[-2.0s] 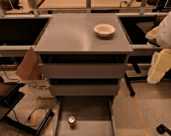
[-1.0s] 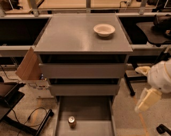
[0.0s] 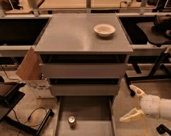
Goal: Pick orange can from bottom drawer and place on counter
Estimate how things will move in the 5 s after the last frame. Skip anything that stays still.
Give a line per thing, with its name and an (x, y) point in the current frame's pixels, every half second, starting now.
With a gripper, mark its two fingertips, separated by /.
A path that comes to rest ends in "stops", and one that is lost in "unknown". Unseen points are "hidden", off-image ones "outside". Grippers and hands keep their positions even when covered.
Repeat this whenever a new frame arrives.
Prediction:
orange can: (72, 122) (72, 122) (72, 122) (72, 122) (72, 122) (72, 122) (72, 122) (72, 122) (72, 122) (72, 121) (73, 118)
robot gripper: (121, 120)/(130, 86) (108, 119)/(118, 88) (97, 121)/(107, 93) (86, 125)/(97, 100) (76, 128)/(86, 107) (74, 128)/(84, 107) (71, 130)/(81, 109) (69, 131)/(79, 111) (68, 128)/(75, 115) (68, 125)/(72, 117) (69, 121)/(73, 114)

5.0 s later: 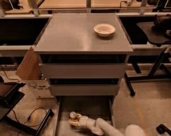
orange can: (73, 118) (81, 109) (82, 102) (80, 87) (79, 76) (78, 66) (77, 56) (77, 56) (77, 56) (80, 41) (79, 27)
robot gripper: (69, 121)/(73, 114) (76, 111)/(81, 105) (77, 105)/(81, 99) (75, 90)/(80, 84) (73, 78)/(78, 73) (72, 68)/(77, 63) (71, 57)/(76, 53) (70, 58)/(76, 53) (69, 59)/(76, 53) (73, 43)/(79, 38) (72, 29)/(78, 25)

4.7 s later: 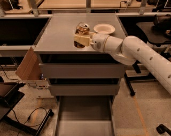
orange can: (81, 35) (77, 24) (68, 20) (59, 21) (54, 24) (53, 25) (53, 27) (53, 30) stops
robot gripper: (75, 37)/(81, 33) (70, 25)/(76, 21) (61, 22)/(67, 18) (52, 24)/(58, 19) (47, 26)/(53, 22) (46, 26)/(52, 22) (43, 29)/(51, 21) (40, 32)/(51, 20) (43, 29)/(53, 19) (51, 25)/(61, 15) (69, 18)/(78, 10)

